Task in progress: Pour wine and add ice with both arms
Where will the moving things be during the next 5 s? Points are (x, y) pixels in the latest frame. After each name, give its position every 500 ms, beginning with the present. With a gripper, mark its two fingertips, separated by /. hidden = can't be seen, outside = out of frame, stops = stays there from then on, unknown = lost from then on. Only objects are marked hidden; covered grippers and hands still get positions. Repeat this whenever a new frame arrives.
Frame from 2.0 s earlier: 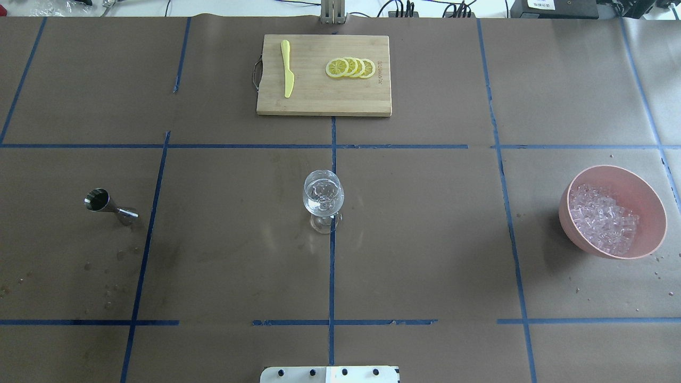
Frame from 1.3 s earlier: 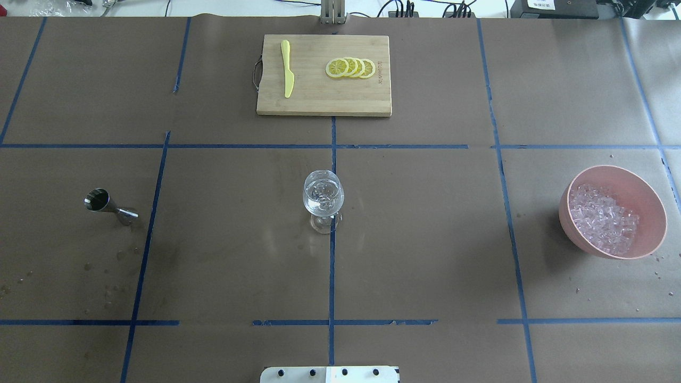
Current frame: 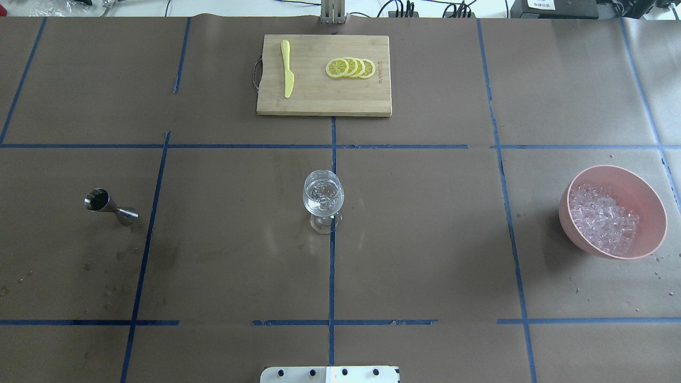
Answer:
robot's left gripper: outside outside outside/(22, 222) (41, 210)/(66, 235) (72, 230)/(102, 246) (88, 224)/(124, 236) (92, 217)/(131, 225) (104, 217)/(142, 225) (99, 208)/(136, 214) (98, 201)/(134, 207) (106, 200)/(131, 204)

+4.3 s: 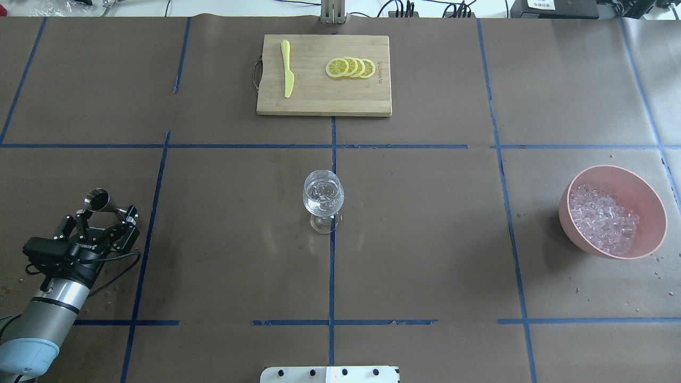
steel jigger: (111, 206) (110, 206) (110, 205) (110, 204) (113, 198) (133, 186) (162, 175) (193, 173) (227, 176) (261, 178) (279, 184)
robot's left gripper: (97, 202)/(134, 208) (102, 200)/(133, 205) (111, 199)/(127, 202) (115, 199)/(124, 201) (119, 195)/(128, 196) (143, 181)/(153, 183) (164, 169)/(175, 172) (200, 166)/(211, 170) (238, 169)/(248, 173) (256, 170)/(265, 176) (267, 172)/(276, 178)

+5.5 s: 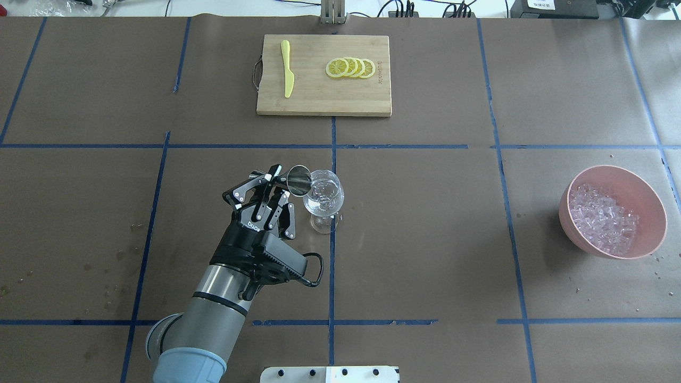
steel jigger: (291, 182) (298, 183) (295, 176) (290, 171) (288, 164) (286, 158) (282, 156) (274, 155) (252, 156) (229, 157) (200, 162)
robot's left gripper: (278, 168)/(286, 175) (292, 170)/(299, 178) (290, 164)/(297, 172) (285, 161)/(291, 168) (287, 150)/(292, 157) (283, 142)/(286, 150) (279, 138)/(280, 145) (280, 138)/(280, 146) (269, 134)/(272, 141) (236, 140)/(240, 147) (199, 145)/(203, 152)

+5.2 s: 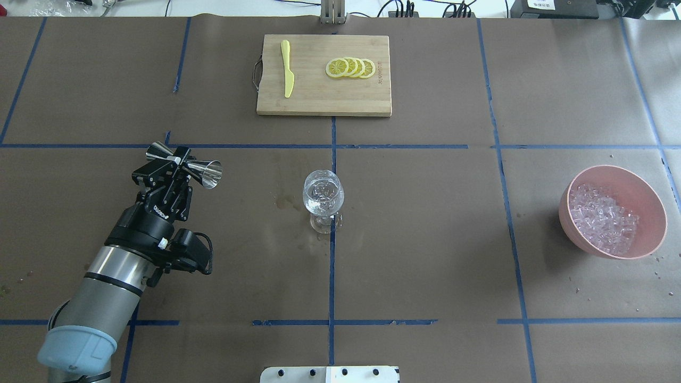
steel jigger: (186, 166) (133, 179) (88, 189) (50, 197) (36, 204) (38, 208) (61, 205) (68, 203) (74, 206) (80, 210) (83, 214)
robot's left gripper: (184, 150)/(188, 157) (134, 163)/(141, 170) (84, 170)/(93, 178) (54, 188)/(64, 195) (44, 199)/(54, 205) (52, 205)/(61, 209) (72, 201)/(81, 204) (79, 199)/(87, 202) (85, 202)/(94, 205) (91, 206)/(99, 209) (95, 211)/(103, 214)

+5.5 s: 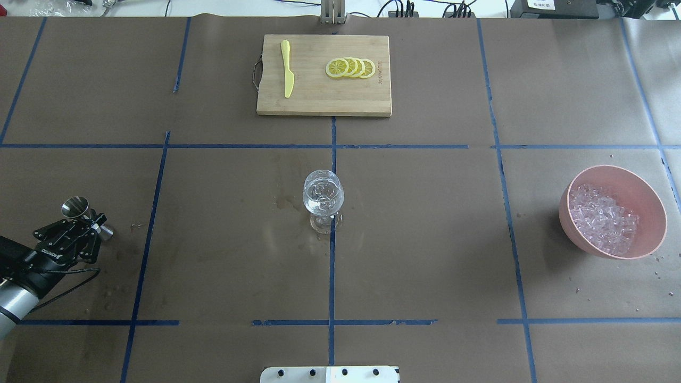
robot's left gripper: (97, 213)/(105, 216) (96, 213)/(106, 217) (94, 214)/(109, 221) (95, 224)/(116, 236) (79, 228)/(102, 241) (60, 232)/(83, 248) (8, 221)/(32, 241) outside outside outside outside
robot's right gripper: outside outside outside outside outside outside outside (640, 191)/(678, 192) (594, 194)/(635, 196) (585, 208)/(622, 209) (588, 215)/(619, 216)

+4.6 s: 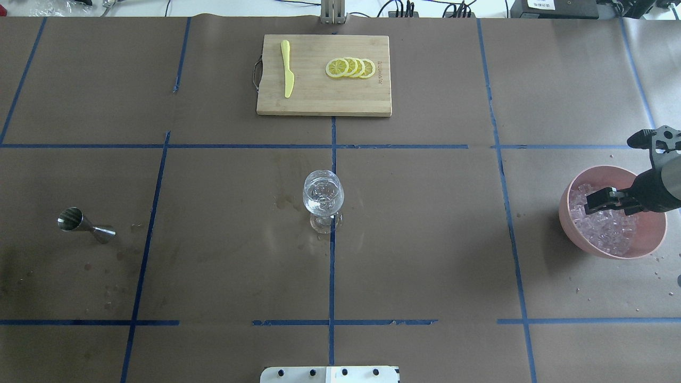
clear ice cube: (600, 217) (600, 217) (555, 199) (503, 179) (428, 177) (354, 190) (325, 187) (322, 194) stops
robot's right gripper: (584, 211)/(621, 211) (591, 216)/(615, 217) (593, 213)/(604, 213) (542, 170)/(554, 171) (408, 173)/(420, 178) (339, 195)/(351, 202) (316, 181)/(328, 187) (304, 171)/(331, 186) (352, 153)/(395, 179) (498, 125)/(541, 140) (627, 112)/(669, 115)

